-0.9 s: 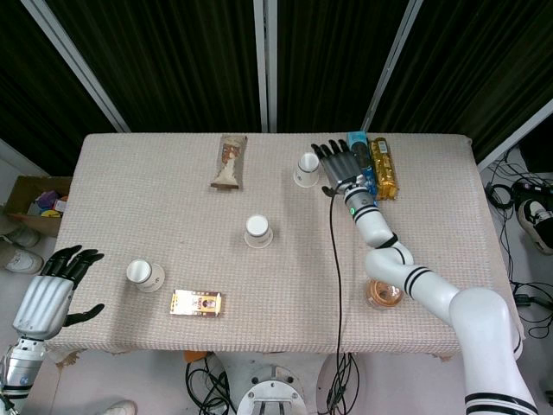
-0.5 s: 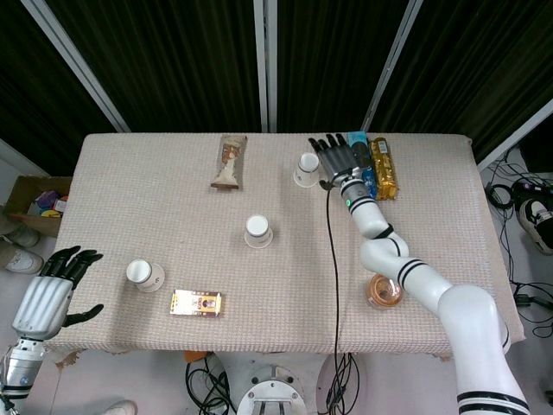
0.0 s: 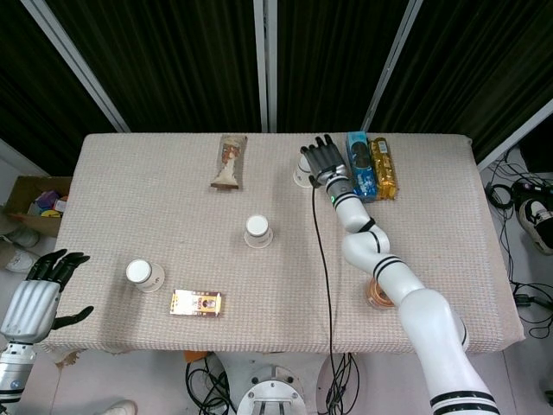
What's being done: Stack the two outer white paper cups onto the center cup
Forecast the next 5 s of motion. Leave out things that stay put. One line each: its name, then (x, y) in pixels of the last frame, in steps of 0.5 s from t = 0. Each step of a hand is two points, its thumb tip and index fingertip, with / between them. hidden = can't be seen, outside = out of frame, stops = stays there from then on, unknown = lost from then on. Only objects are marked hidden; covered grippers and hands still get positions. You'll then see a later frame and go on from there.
white paper cup: (307, 169) (306, 167) (284, 198) (261, 220) (256, 226) stops
white paper cup: (145, 275) (145, 275) (145, 275) (145, 275) (145, 275) (145, 275) (145, 275) (145, 275) (175, 251) (222, 232) (256, 220)
left robot hand: (93, 307)/(89, 257) (90, 308)/(86, 257) (95, 309)/(91, 258) (95, 310)/(92, 259) (93, 310)/(90, 259) (115, 301)/(121, 254) (136, 287)/(148, 252) (142, 286)/(151, 259) (171, 263)/(180, 237) (218, 243)/(228, 219) (253, 232)/(264, 208)
right robot hand: (310, 177)/(302, 150) (309, 173)/(302, 148) (293, 205)/(279, 182) (272, 226)/(254, 205) (264, 231)/(238, 207) (312, 225)/(287, 189) (410, 245)/(400, 199) (420, 247)/(412, 201) (434, 266)/(430, 219) (444, 278)/(442, 231) (452, 282)/(453, 234)

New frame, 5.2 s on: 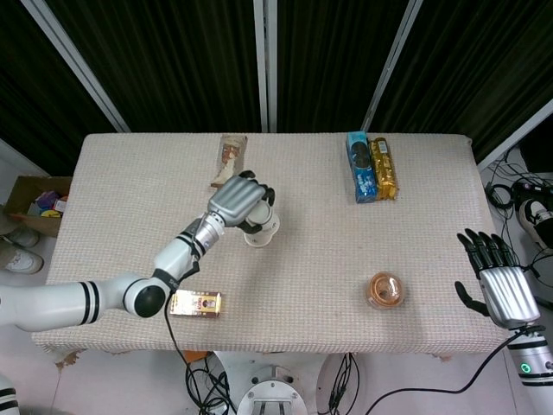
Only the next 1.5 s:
white paper cup: (263, 217) (255, 219) (254, 229) (254, 230)
left robot hand: (261, 228)/(271, 204) (253, 228)/(264, 204) (247, 237)/(260, 209) (225, 237)/(239, 190)
right robot hand: (456, 282)/(458, 234) (459, 285)/(462, 237) (463, 286)/(468, 238) (475, 284)/(483, 236)

